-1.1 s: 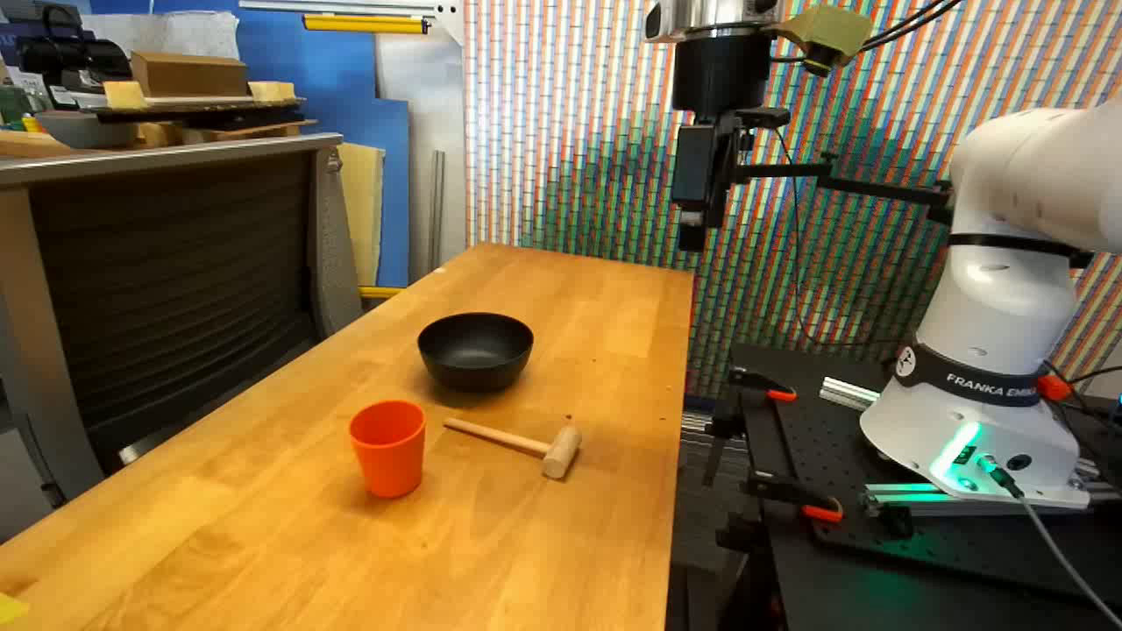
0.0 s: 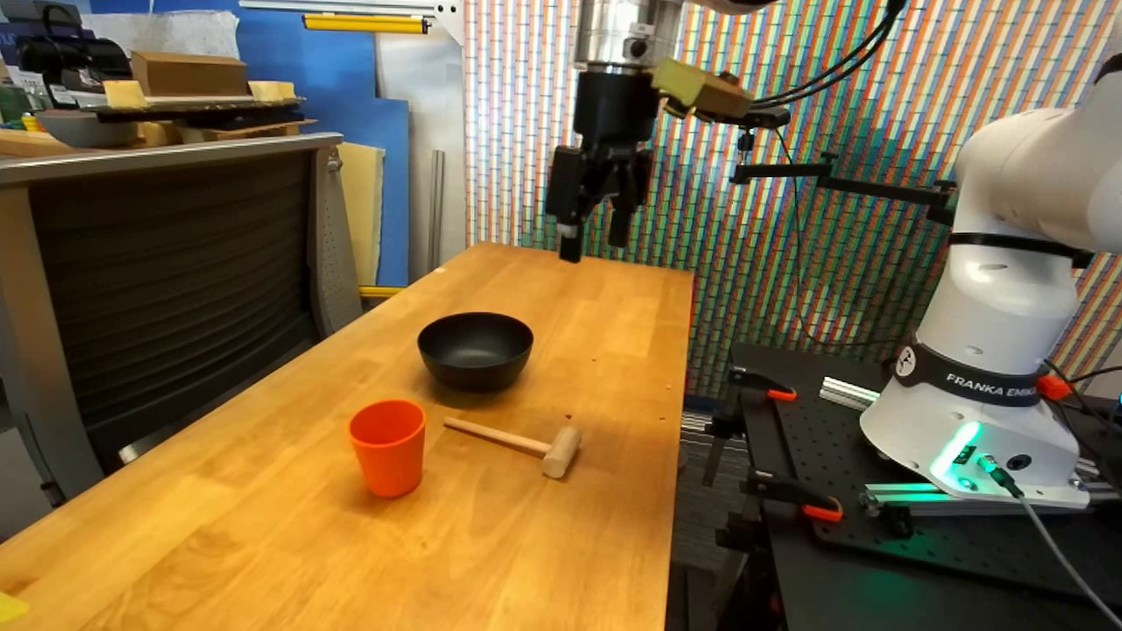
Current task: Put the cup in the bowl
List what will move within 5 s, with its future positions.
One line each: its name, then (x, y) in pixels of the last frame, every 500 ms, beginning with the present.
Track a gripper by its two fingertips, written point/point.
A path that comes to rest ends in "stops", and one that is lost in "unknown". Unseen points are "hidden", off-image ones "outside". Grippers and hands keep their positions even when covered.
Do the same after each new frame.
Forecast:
orange plastic cup: (387, 447) (387, 447) (387, 447) (389, 428) (392, 396) (396, 364) (431, 319) (462, 326) (470, 337) stops
gripper: (614, 246)/(571, 261) (512, 308)/(460, 332) (447, 391)/(389, 431) (416, 409)/(387, 432) (402, 426)/(395, 430) (421, 375)/(414, 378) (472, 297)/(466, 297) (489, 328)/(483, 328) (506, 348)/(480, 348) (517, 280)/(457, 280) (566, 222)/(498, 230)

